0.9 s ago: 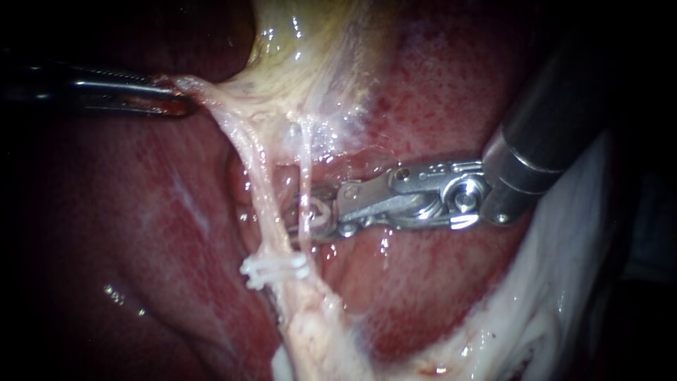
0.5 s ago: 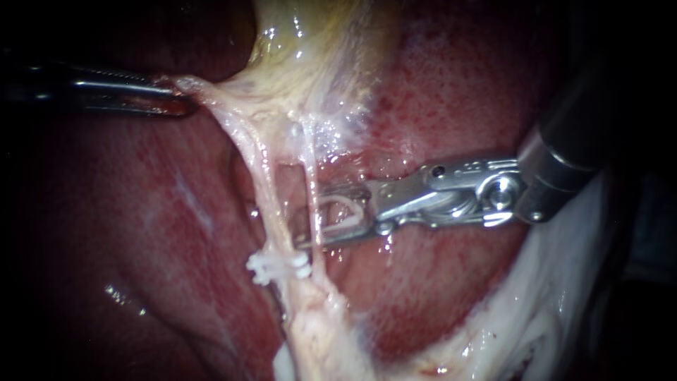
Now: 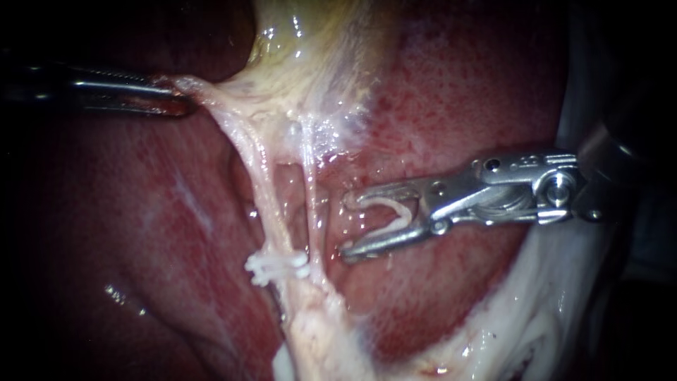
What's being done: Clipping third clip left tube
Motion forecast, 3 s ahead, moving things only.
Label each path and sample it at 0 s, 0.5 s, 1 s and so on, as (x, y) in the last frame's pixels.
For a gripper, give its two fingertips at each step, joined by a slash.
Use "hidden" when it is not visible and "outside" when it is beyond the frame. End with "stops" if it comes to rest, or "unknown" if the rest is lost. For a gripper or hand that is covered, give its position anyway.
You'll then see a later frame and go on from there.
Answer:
white surgical clip: (380, 219) (344, 225) (331, 218) (312, 222) (277, 224) (262, 216) (253, 206)
right gripper: (347, 200)/(341, 254) (306, 206)/(298, 261) (294, 201)/(289, 253) (274, 206)/(273, 256) (239, 208)/(238, 255) (223, 205)/(222, 238) (213, 200)/(213, 219)

